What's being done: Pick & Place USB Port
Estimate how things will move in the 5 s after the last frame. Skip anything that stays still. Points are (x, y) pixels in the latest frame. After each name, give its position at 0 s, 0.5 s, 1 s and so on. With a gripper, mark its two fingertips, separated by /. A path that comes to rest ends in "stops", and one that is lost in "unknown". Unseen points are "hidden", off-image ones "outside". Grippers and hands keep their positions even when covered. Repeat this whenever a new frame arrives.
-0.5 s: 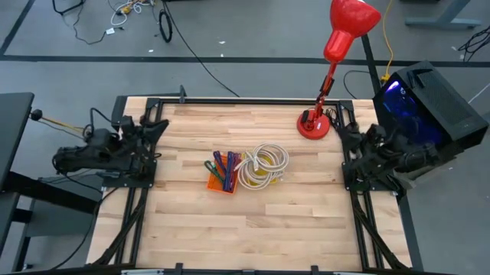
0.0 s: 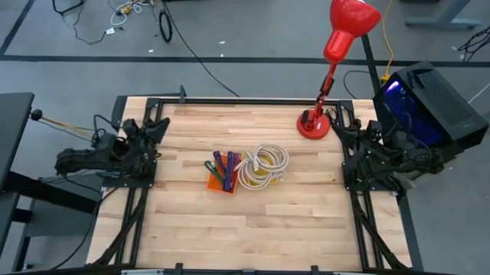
robot's left gripper: (171, 120)/(171, 121) (183, 128)/(183, 130) (194, 142)/(194, 144) (196, 153)/(197, 154) (196, 152)/(197, 154) (196, 150)/(197, 152) (197, 157)/(197, 160) (197, 157)/(197, 160) (192, 154)/(192, 157) stops
robot's right gripper: (331, 127)/(331, 126) (320, 137)/(320, 137) (307, 152)/(307, 152) (305, 157)/(305, 157) (305, 157)/(305, 157) (305, 155)/(305, 155) (306, 168)/(306, 167) (306, 167)/(306, 166) (311, 166)/(311, 165) stops

